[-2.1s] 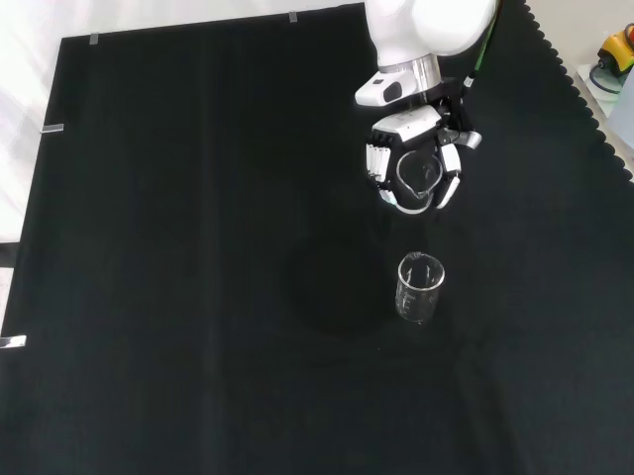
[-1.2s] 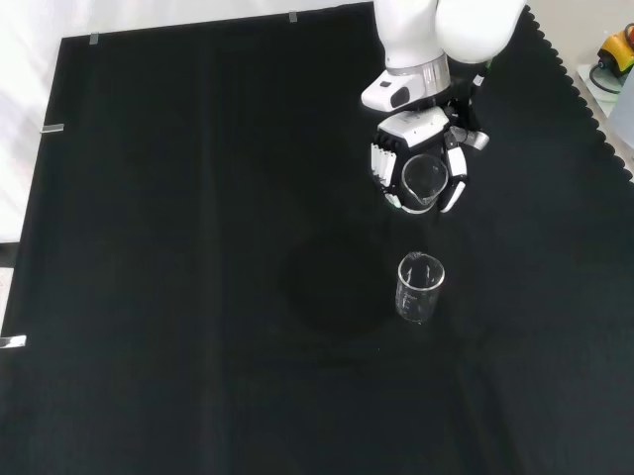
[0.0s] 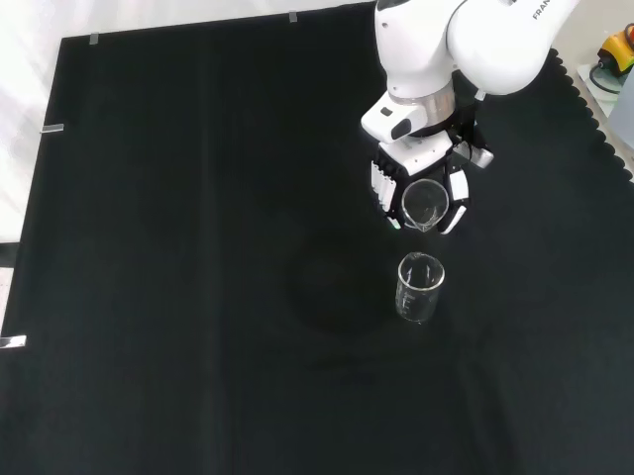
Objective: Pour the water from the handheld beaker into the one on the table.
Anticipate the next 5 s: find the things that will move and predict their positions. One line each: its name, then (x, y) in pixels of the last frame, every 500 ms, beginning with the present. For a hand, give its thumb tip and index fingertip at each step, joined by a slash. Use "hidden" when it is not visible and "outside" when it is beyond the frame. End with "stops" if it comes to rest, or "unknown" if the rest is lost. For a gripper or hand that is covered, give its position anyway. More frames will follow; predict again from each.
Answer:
clear glass beaker with spout: (423, 202) (422, 206) (422, 211) (422, 213) (421, 214) (422, 216) (424, 219) stops
white and black five-fingered robot hand: (442, 233)/(399, 228) (440, 236)/(397, 231) (441, 240)/(397, 236) (441, 241)/(397, 238) (440, 241)/(396, 238) (441, 243)/(396, 240) stops

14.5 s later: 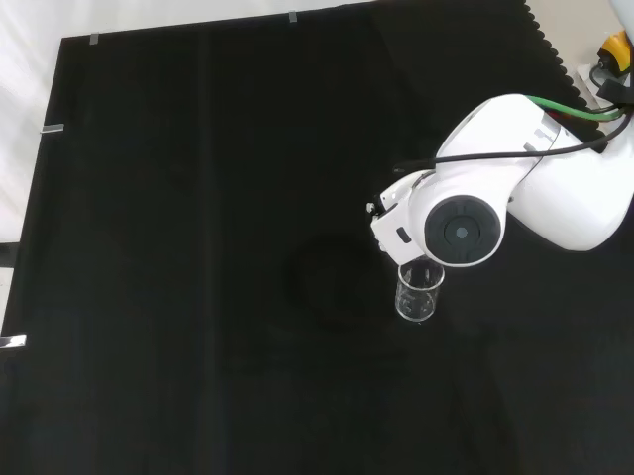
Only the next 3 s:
clear glass beaker with spout: (420, 225) (421, 217) (423, 209) (424, 202) (421, 195) stops
white and black five-fingered robot hand: (440, 237)/(392, 241) (442, 232)/(393, 235) (445, 227)/(394, 228) (448, 223)/(394, 221) (440, 219)/(391, 211) stops

